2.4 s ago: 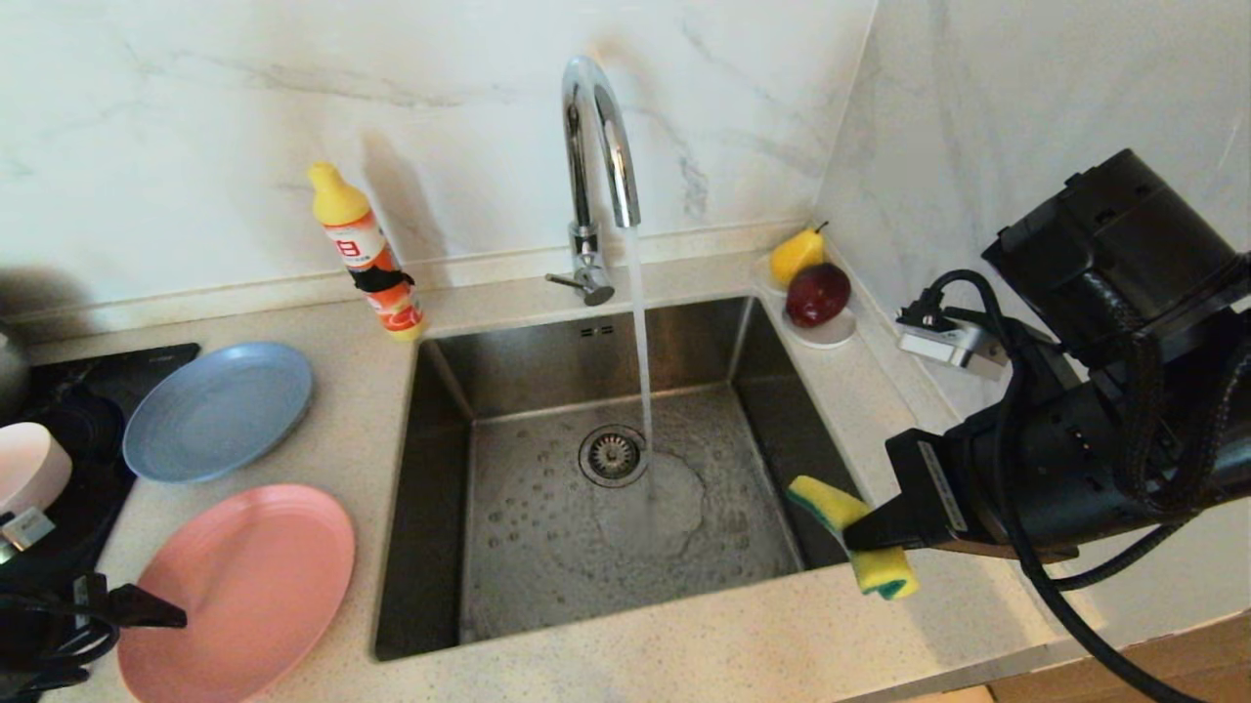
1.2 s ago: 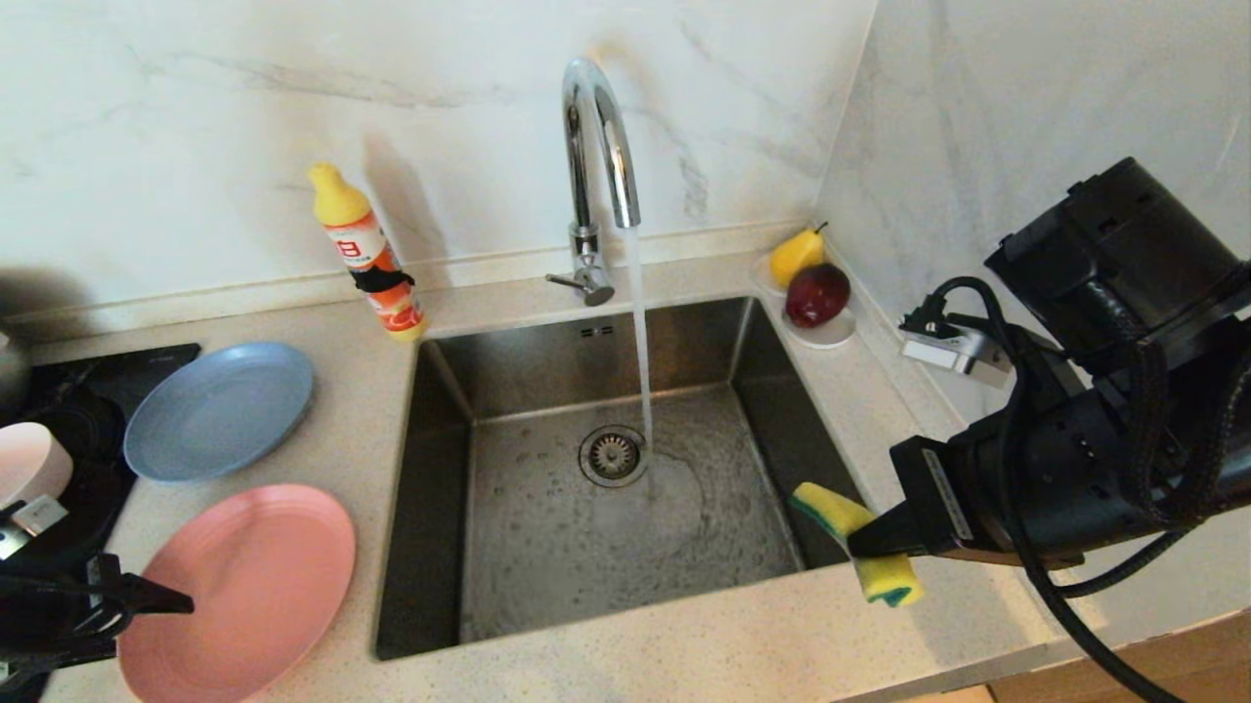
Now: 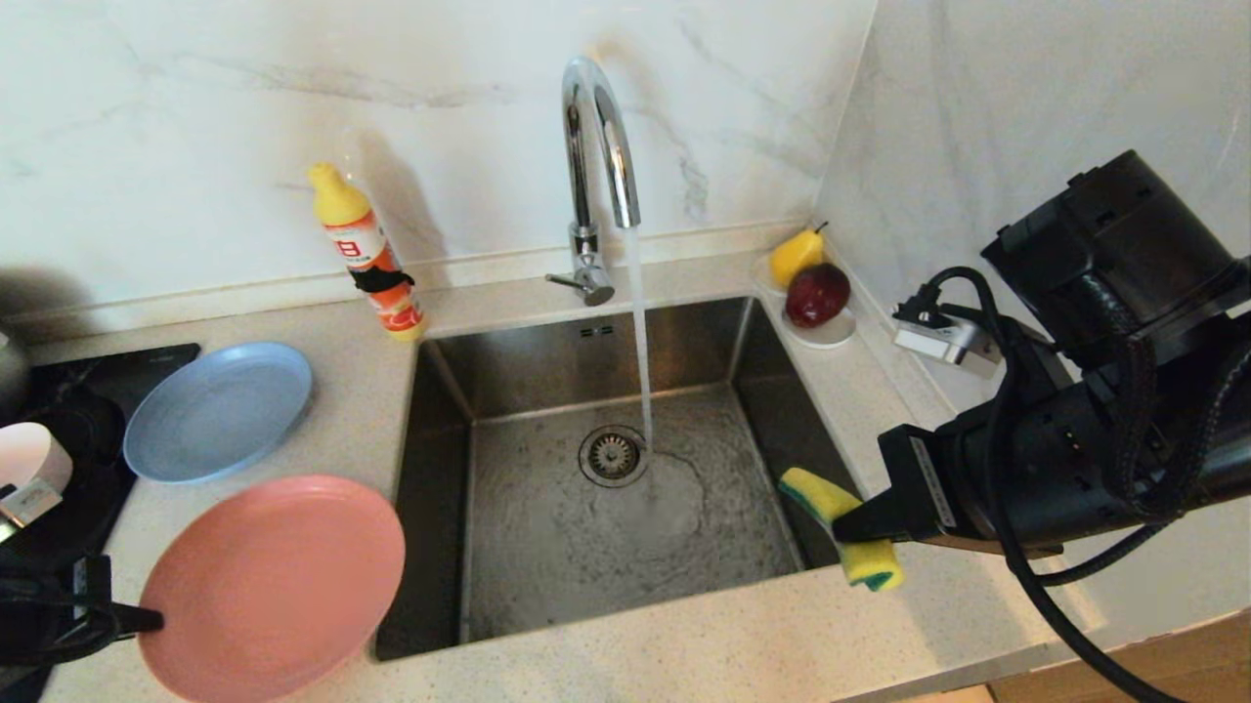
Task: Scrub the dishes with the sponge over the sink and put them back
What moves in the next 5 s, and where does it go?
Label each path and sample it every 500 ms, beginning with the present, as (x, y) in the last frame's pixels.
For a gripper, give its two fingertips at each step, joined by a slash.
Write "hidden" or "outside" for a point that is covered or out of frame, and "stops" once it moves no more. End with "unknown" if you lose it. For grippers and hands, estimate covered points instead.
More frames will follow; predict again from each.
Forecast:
pink plate: (272, 590) (319, 569) (406, 510) (512, 456) (573, 441) (611, 443) (640, 456) (603, 443) (512, 414) (457, 357) (442, 336)
robot's left gripper: (140, 634)/(141, 634) (171, 618)/(173, 617) (277, 522)/(278, 522) (417, 455)/(418, 454) (490, 444)/(491, 443) (526, 443)/(527, 443) (556, 455)/(557, 454) (522, 441)/(523, 440) (418, 405)/(419, 405) (348, 352)/(349, 352) (326, 323)/(327, 323)

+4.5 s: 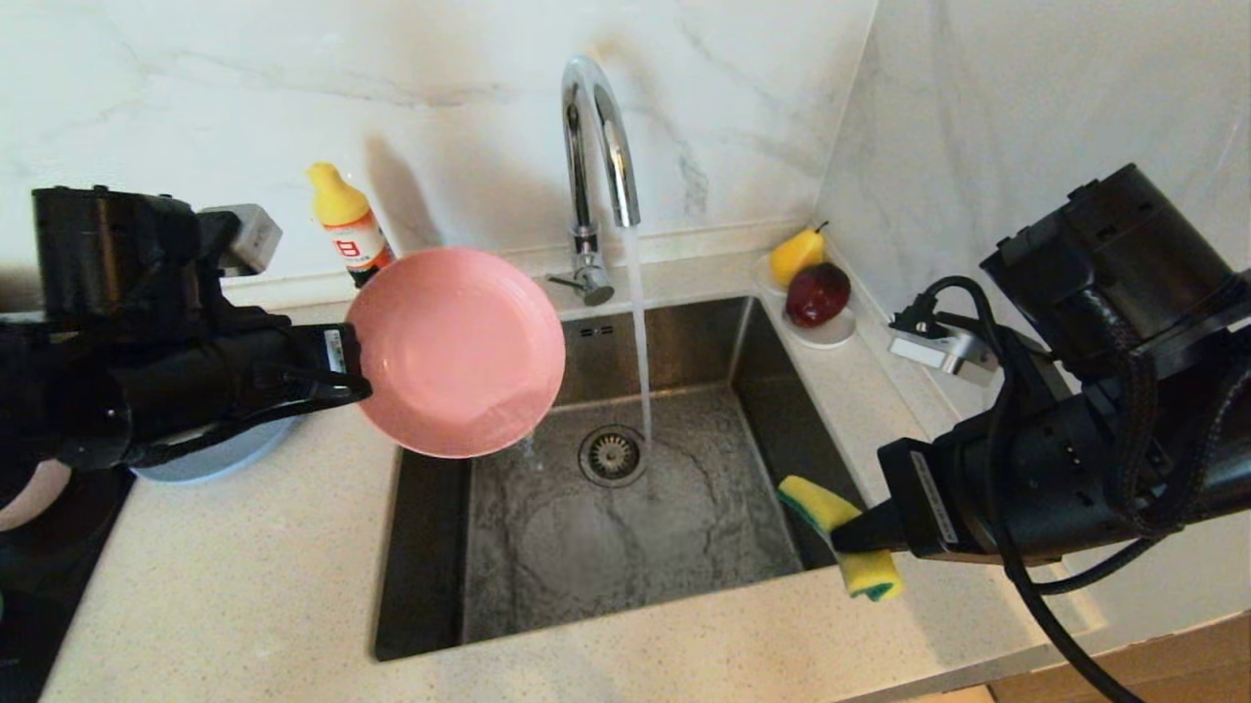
pink plate: (453, 353) (441, 335) (443, 356) (468, 451) (502, 528) (531, 556) (544, 575) (552, 598) (555, 611) (562, 622) (558, 621)
yellow and green sponge: (842, 537) (839, 539) (840, 536) (796, 526) (690, 591) (601, 641) (534, 673) (510, 693) (522, 674) (550, 619) (586, 581)
robot's left gripper: (345, 349)/(347, 349) (325, 320)/(326, 320) (326, 330)/(327, 330) (352, 416)/(353, 415) (386, 474)/(387, 474) (419, 487)/(420, 487) (432, 502)/(433, 502) (441, 518)/(442, 518) (445, 528)/(446, 529) (448, 544)/(449, 545) (443, 546)/(444, 546)
robot's right gripper: (845, 539)/(847, 540) (841, 542)/(843, 542) (843, 539)/(845, 539) (805, 521)/(807, 522) (687, 591)/(690, 591) (597, 639)/(599, 638) (528, 671)/(530, 670) outside (527, 651)/(529, 650) (561, 597)/(564, 597) (600, 563)/(602, 563)

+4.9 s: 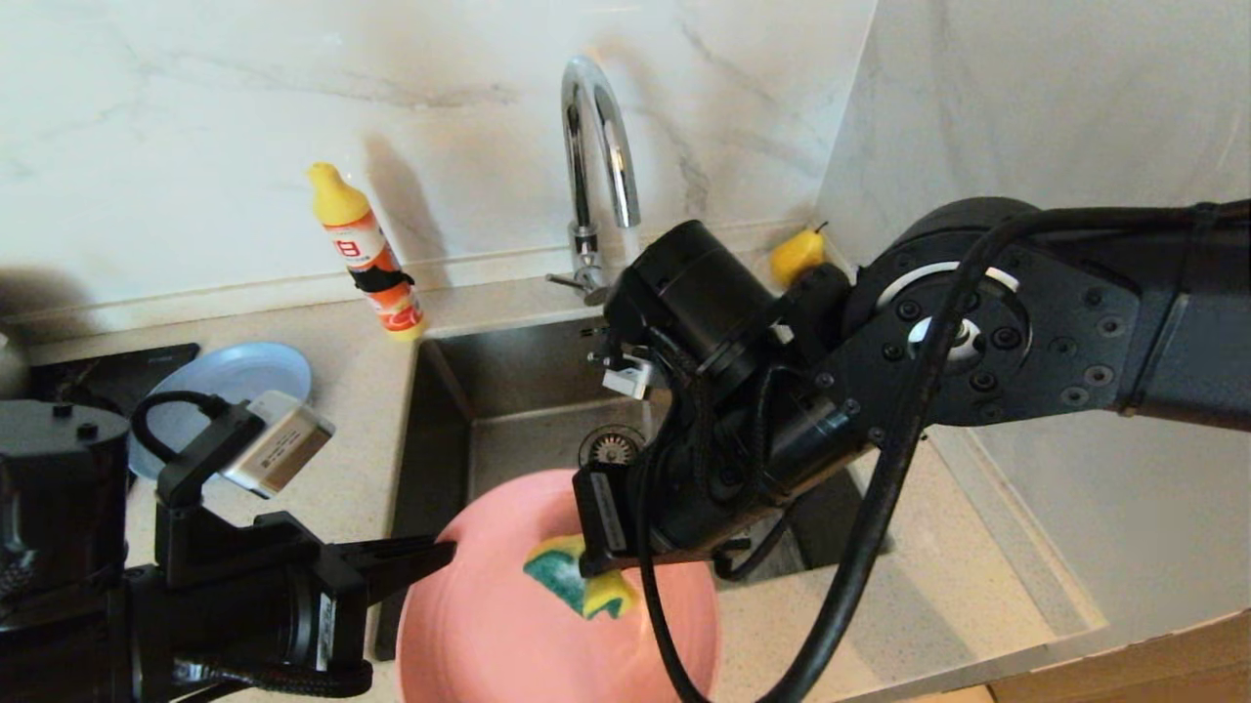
pink plate: (559, 625) (552, 596) (548, 575) (550, 590) (545, 593) (541, 595) (544, 599) (565, 576) (616, 488) (652, 436) (666, 421)
yellow and green sponge: (581, 578) (611, 609) (583, 662) (538, 649) (582, 632) (626, 615) (603, 655) (629, 550) (788, 403) (886, 375) (915, 421)
robot's left gripper: (443, 548)/(445, 549) (437, 517)/(438, 518) (437, 499)/(438, 499) (439, 522)/(440, 523) (435, 543)/(437, 544) (428, 526)/(429, 527) (428, 524)/(429, 525) (450, 520)/(451, 520) (515, 445)/(516, 445) (563, 403)/(564, 403) (585, 397)/(586, 397)
robot's right gripper: (592, 562)/(594, 562) (627, 585)/(630, 585) (589, 654)/(592, 654) (539, 619)/(541, 618) (577, 562)/(579, 562) (640, 583)/(643, 583) (605, 646)/(607, 645) (618, 552)/(620, 552) (798, 354)/(800, 355) (914, 383)/(916, 384) (916, 423)/(917, 424)

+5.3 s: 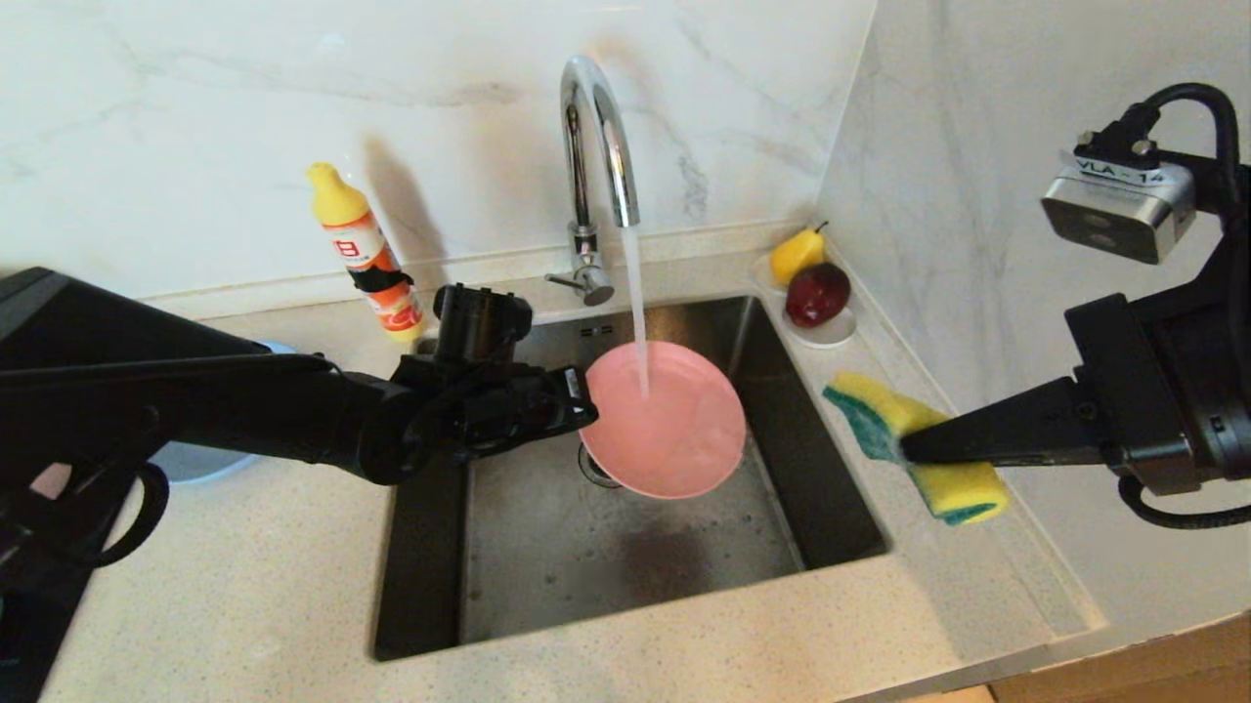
pink plate: (661, 420) (587, 409) (499, 374) (431, 351) (408, 358) (410, 390) (355, 420) (294, 449) (249, 485) (226, 509) (228, 521)
yellow and green sponge: (917, 447) (900, 462) (895, 479) (885, 488) (872, 488) (879, 494) (895, 504) (896, 514) (888, 520) (884, 526) (885, 530)
robot's left gripper: (577, 395)/(577, 395) (508, 380)/(509, 380) (388, 342)/(389, 342) (318, 324)/(319, 324) (283, 322)/(285, 322) (292, 348)/(294, 348) (247, 379)/(248, 379) (113, 466)/(115, 465) (78, 530)/(80, 528) (93, 550)/(94, 549) (68, 583)/(121, 542)
robot's right gripper: (914, 447)/(916, 447) (899, 462)/(900, 462) (895, 483)/(896, 484) (887, 494)/(889, 494) (872, 489)/(874, 489) (878, 495)/(879, 495) (896, 505)/(898, 506) (899, 518)/(901, 519) (887, 524)/(889, 524) stops

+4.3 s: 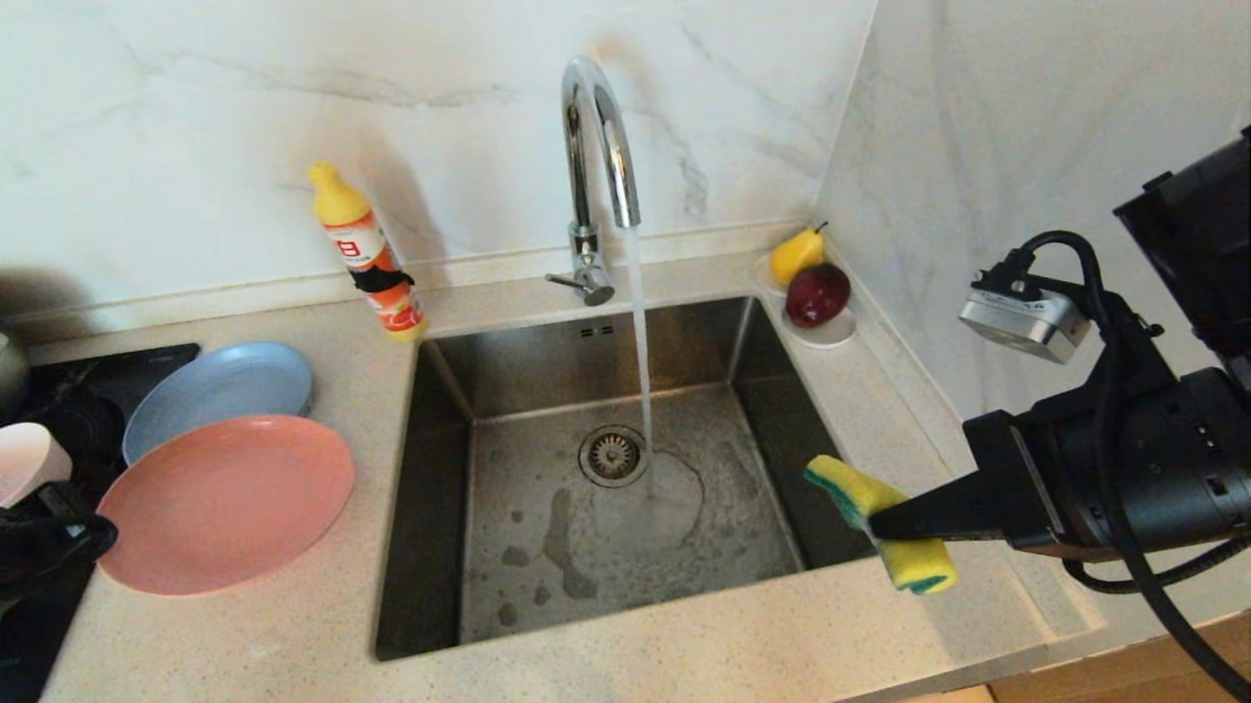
pink plate: (225, 504) (227, 516) (229, 528) (233, 537) (237, 546) (244, 558) stops
yellow and green sponge: (884, 523) (884, 528) (885, 533) (888, 537) (897, 535) (903, 529) (903, 531) (902, 533) (915, 539) (924, 533) (952, 541)
robot's left gripper: (86, 544)/(88, 543) (81, 564)/(102, 548) (48, 594)/(123, 535) (33, 569)/(126, 496) (22, 478)/(94, 434) (173, 296)/(174, 296) (247, 244)/(249, 244) outside outside outside outside
robot's right gripper: (883, 525)/(885, 525) (882, 525)/(883, 526) (885, 536)/(887, 537) (887, 537)/(889, 538) (899, 537)/(901, 537) (903, 531)/(905, 531) (905, 532)/(907, 532) (902, 535)/(904, 536) (915, 541)/(917, 541) (924, 537)/(926, 538) (958, 545)/(960, 545)

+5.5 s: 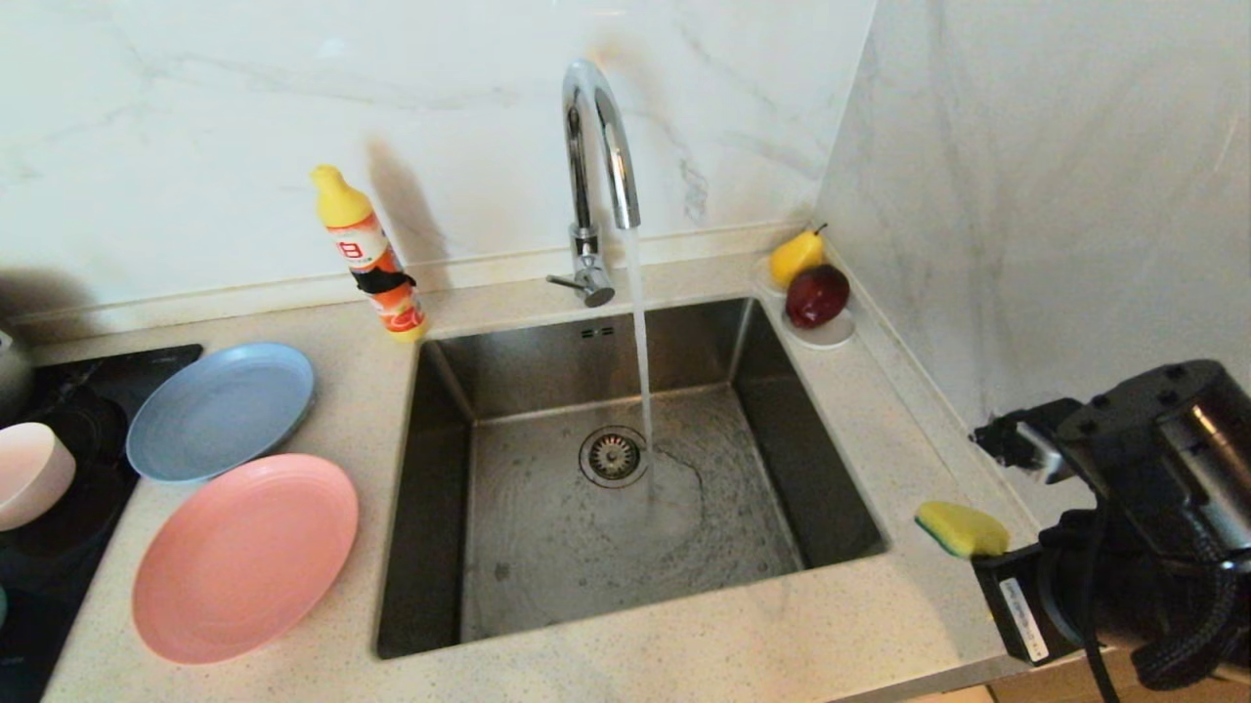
yellow and green sponge: (981, 558) (961, 560) (946, 549) (935, 533) (924, 516) (923, 508) (928, 500) (927, 496) (924, 490) stops
robot's right gripper: (989, 563)/(991, 562) (967, 570)/(969, 570) (942, 548)/(944, 548) (935, 533)/(937, 532) (930, 515)/(931, 514) (913, 520)/(947, 513) (887, 519)/(963, 504) (872, 508)/(966, 496) (855, 497)/(954, 494) (859, 476)/(965, 475) (887, 455)/(953, 447)

